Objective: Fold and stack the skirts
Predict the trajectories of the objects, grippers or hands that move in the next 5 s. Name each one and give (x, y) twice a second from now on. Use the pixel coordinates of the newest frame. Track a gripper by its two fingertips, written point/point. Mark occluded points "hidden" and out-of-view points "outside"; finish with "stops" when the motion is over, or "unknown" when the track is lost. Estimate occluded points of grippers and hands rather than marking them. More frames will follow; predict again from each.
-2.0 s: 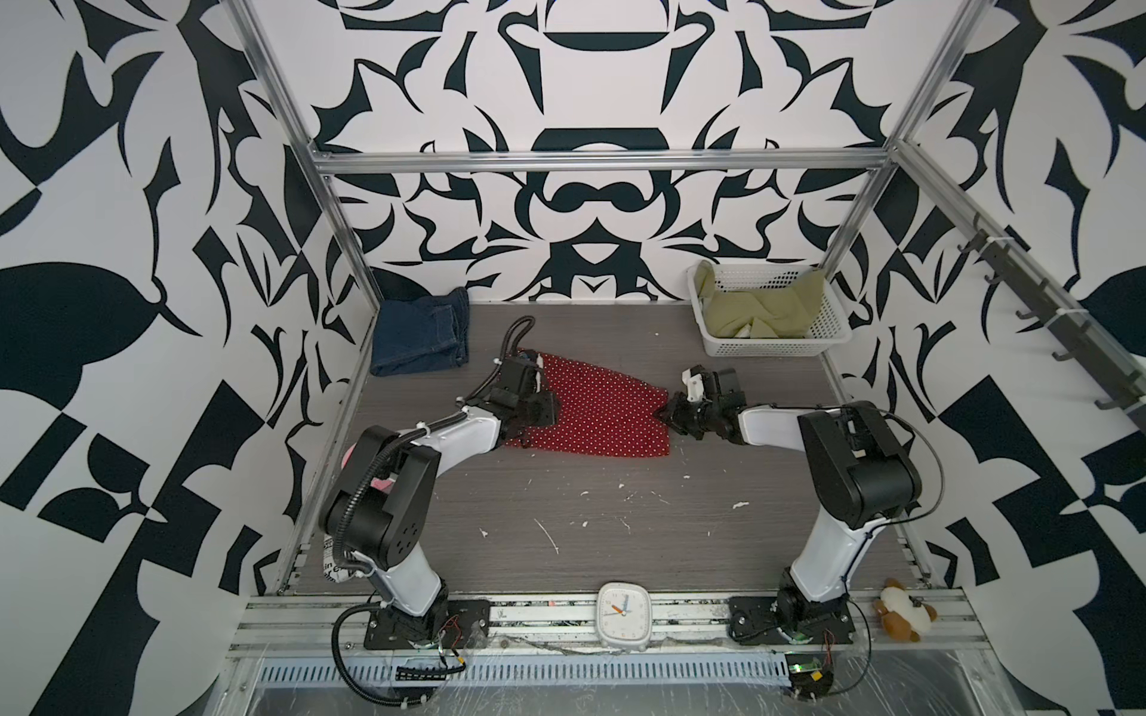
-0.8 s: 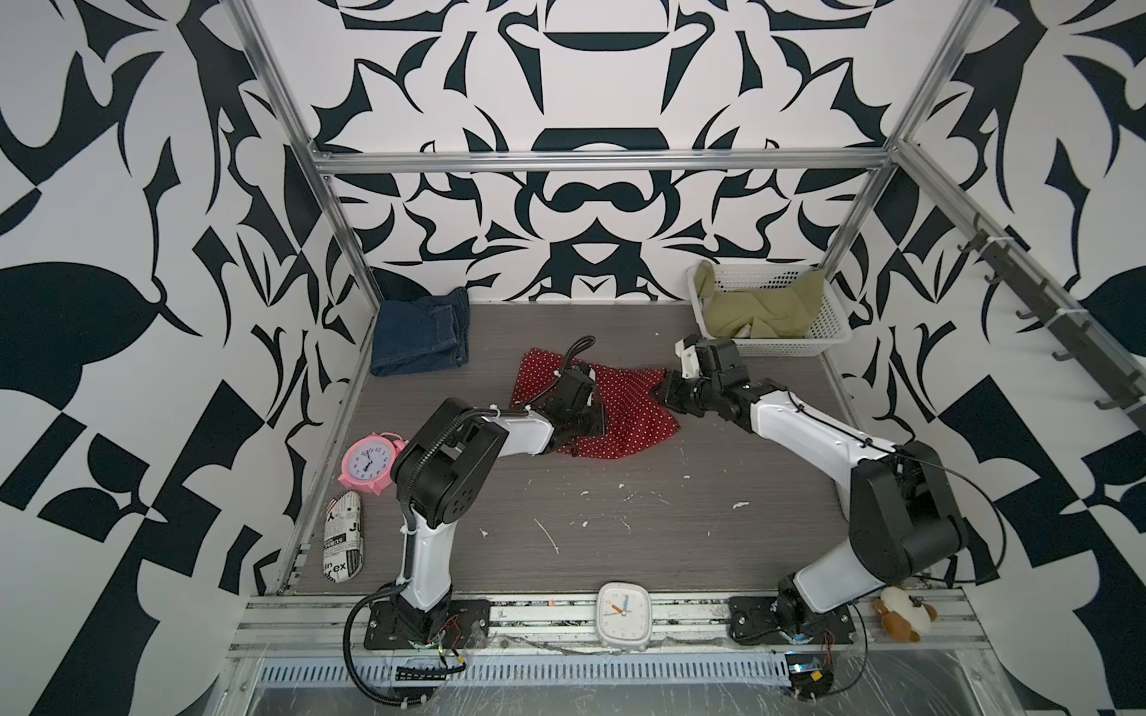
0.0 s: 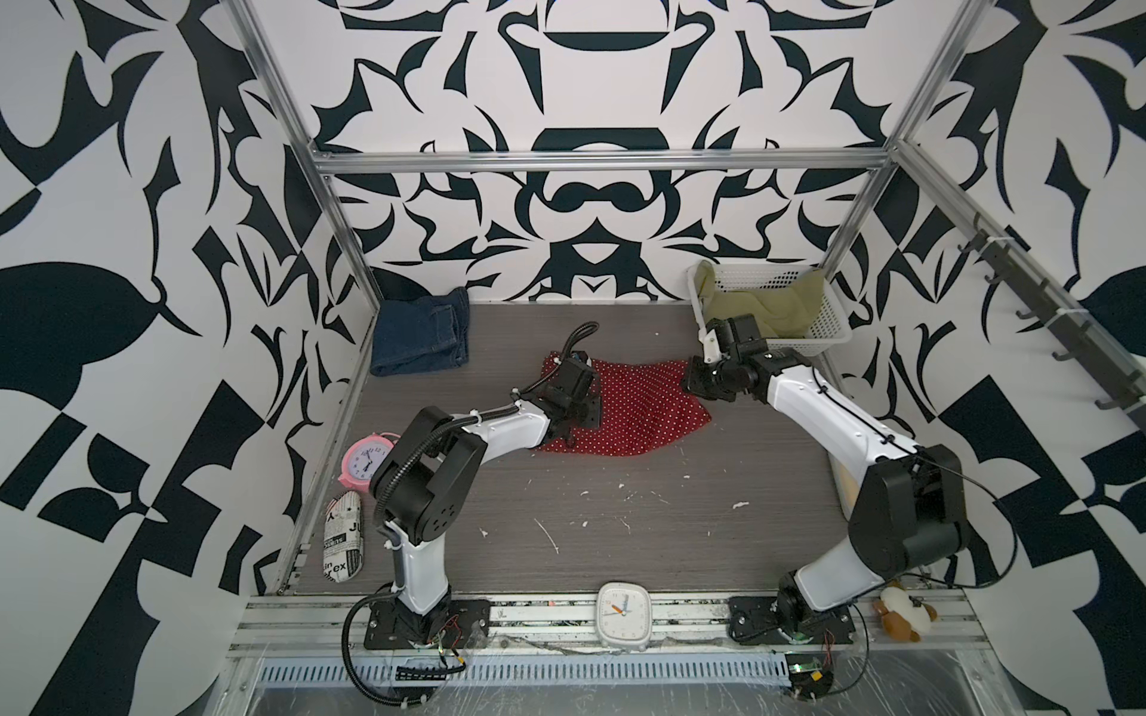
red polka-dot skirt: (620, 405) (615, 403) (608, 403) (606, 403) (600, 403) (593, 403) stops
left gripper: (600, 408)/(600, 421) (621, 407)/(621, 419) (621, 409)/(621, 422) (568, 403)/(568, 415) (560, 412)/(560, 424) (563, 419)/(563, 429) (564, 421)/(564, 430) (554, 412)/(554, 423) (548, 410)/(548, 422) stops
right gripper: (686, 376)/(686, 383) (659, 370)/(659, 377) (642, 367)/(642, 374) (639, 366)/(639, 373) (622, 365)/(622, 372) (590, 368)/(590, 375) (563, 373)/(563, 380) (570, 364)/(570, 374) (573, 374)/(574, 384) (573, 395)/(576, 405) (578, 393)/(582, 404)

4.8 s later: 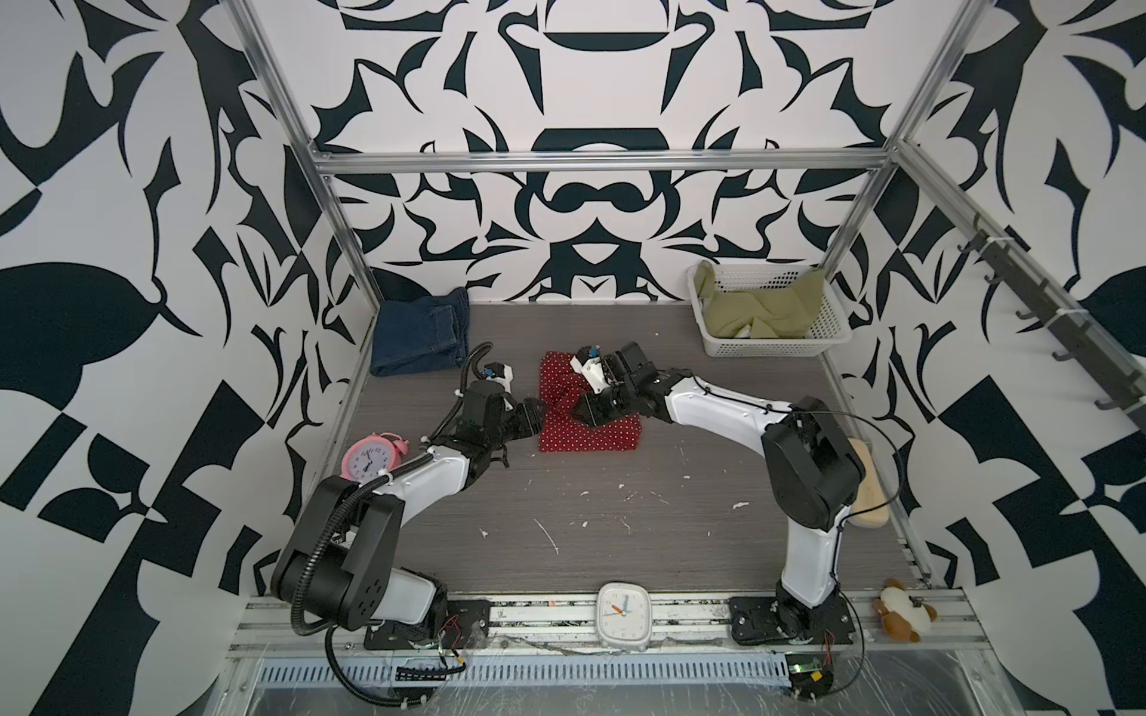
left gripper: (543, 413)/(543, 424) (544, 410)/(544, 421) (542, 411)/(542, 421) (539, 413)/(539, 424) (543, 409)/(543, 421) (551, 396)/(551, 407) (557, 393)/(557, 403) (556, 390)/(556, 401) (552, 384)/(552, 395) (546, 376)/(546, 388) (547, 389)/(547, 400)
right gripper: (573, 408)/(577, 417) (579, 396)/(582, 405) (573, 416)/(578, 423) (561, 445)/(568, 454) (563, 435)/(569, 446) (568, 437)/(574, 447) (566, 445)/(571, 453) (577, 431)/(582, 439) (598, 410)/(600, 419) (613, 386)/(615, 396) (609, 395)/(611, 405)

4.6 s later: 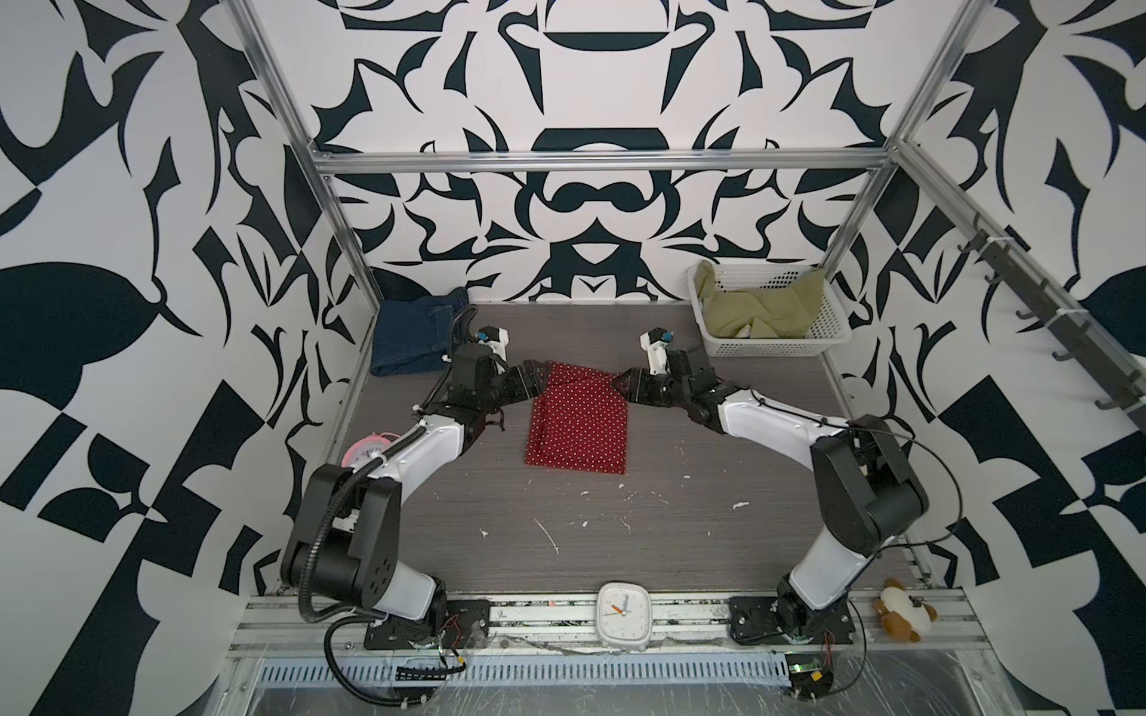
red polka-dot skirt: (578, 419) (579, 418) (580, 417) (579, 417) (570, 398) (529, 355) (486, 323) (449, 301) (426, 308) (424, 315) (446, 290)
left gripper: (543, 374)/(543, 387) (548, 393)/(548, 403) (554, 411)/(554, 420) (554, 413)/(554, 421) (550, 385)/(550, 392) (523, 335)/(523, 342) (483, 303)/(483, 310) (443, 283)/(443, 290) (413, 292)/(413, 299) (410, 306)/(410, 313) (441, 275)/(441, 282)
right gripper: (614, 379)/(616, 390) (608, 399)/(610, 409) (602, 418)/(604, 427) (607, 418)/(609, 427) (606, 406)/(609, 418) (600, 401)/(604, 413) (597, 408)/(601, 421) (595, 419)/(600, 431) stops

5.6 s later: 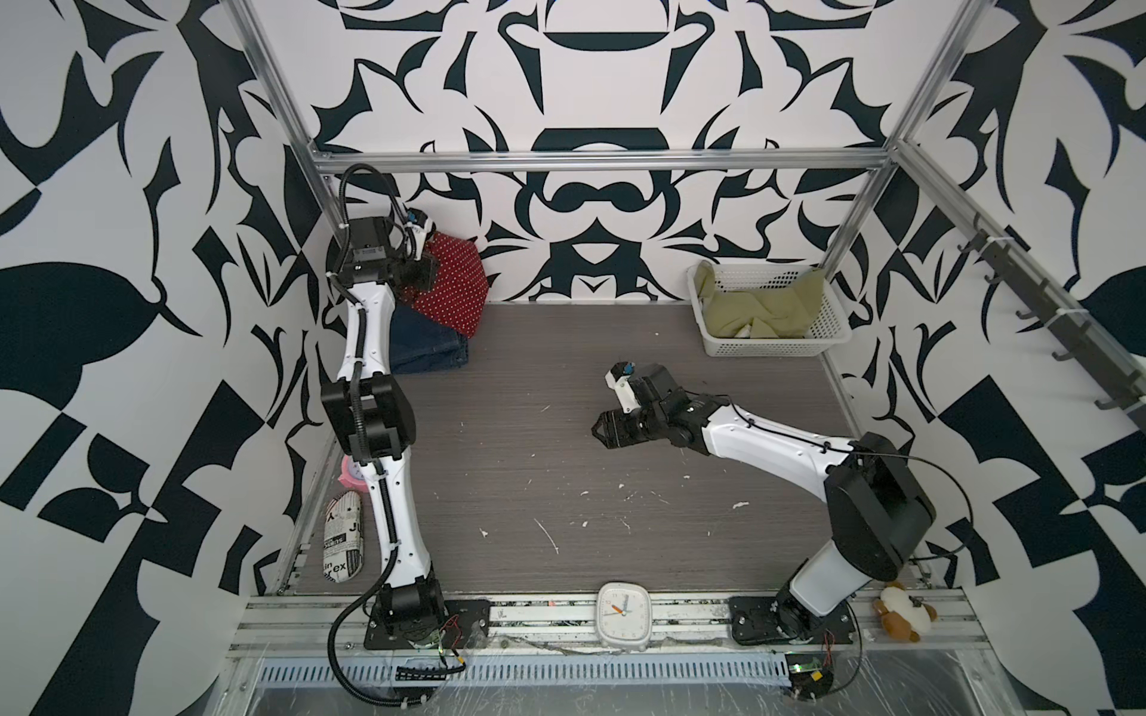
red polka-dot skirt: (446, 285) (432, 304) (430, 298) (437, 295) (432, 311) (428, 319) stops
left gripper: (437, 270)/(437, 277) (419, 294)/(419, 301) (421, 282)/(421, 289) (428, 276)/(428, 283) (423, 293)/(423, 300) (412, 311)/(412, 319) (410, 288)/(409, 303) (408, 253)/(404, 271) (400, 282)/(399, 298) (393, 311)/(393, 326) (444, 284)/(442, 298)

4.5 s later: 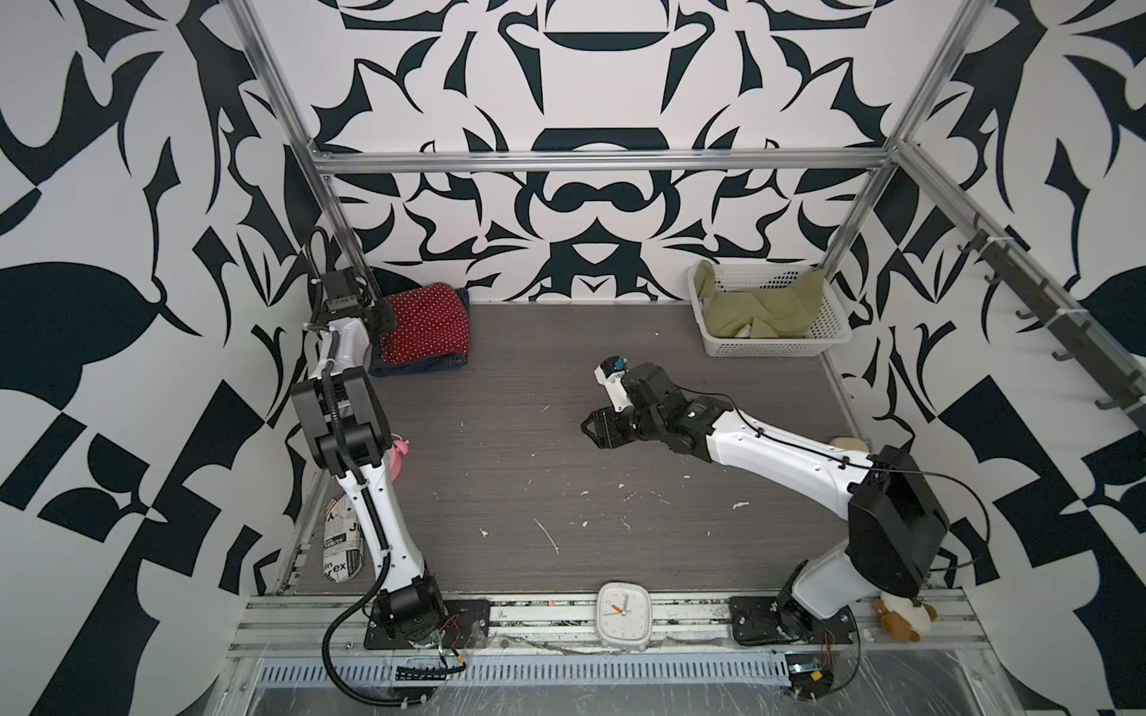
left gripper: (392, 313)/(392, 328) (447, 282)/(446, 296) (461, 302)/(461, 315) (462, 286)/(462, 301) (453, 349)/(453, 362) (432, 328)/(432, 340) (503, 283)/(501, 299) (589, 317)/(587, 335) (656, 313)/(651, 332) (682, 334)/(674, 352) (679, 331)/(671, 350)
right gripper: (582, 424)/(587, 437) (582, 426)/(587, 438) (580, 426)/(586, 439) (580, 426)/(585, 439) (580, 426)/(585, 439) (580, 422)/(585, 435) (573, 424)/(578, 437) (643, 371)/(646, 383) (711, 307)/(713, 320) (730, 300)/(730, 313) (732, 302)/(734, 309)

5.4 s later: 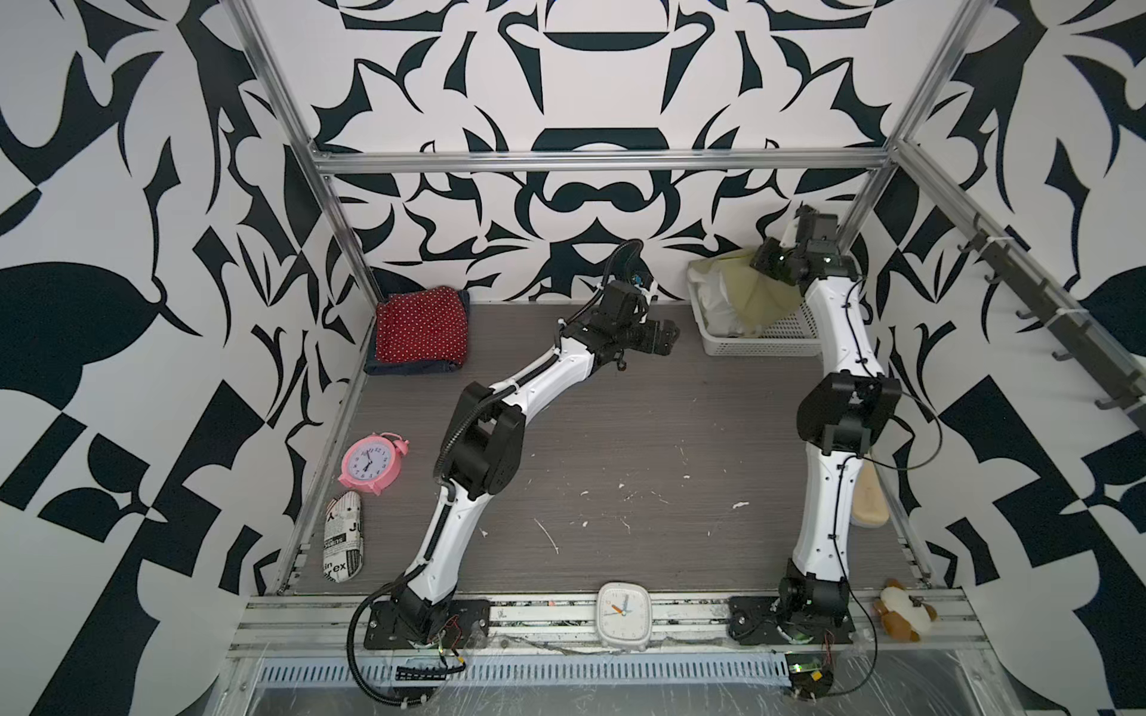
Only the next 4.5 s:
olive green skirt: (748, 290) (738, 286) (725, 305) (706, 361) (687, 416) (675, 449) (675, 451) (675, 450) (654, 449) (607, 434)
left gripper: (679, 329)/(671, 349) (659, 344)/(651, 362) (644, 362)/(636, 380) (636, 384)/(628, 403) (629, 407)/(621, 426) (642, 424)/(634, 443) (653, 432)/(647, 442) (645, 413)/(641, 422) (594, 388)/(592, 398) (536, 369)/(534, 387)
right gripper: (754, 256)/(754, 263) (767, 219)/(767, 227) (771, 221)/(770, 230) (759, 280)/(757, 292) (747, 339)/(744, 353) (753, 391)/(748, 406) (752, 401)/(748, 415) (747, 408)/(745, 421) (735, 419)/(733, 428) (715, 418)/(712, 428)

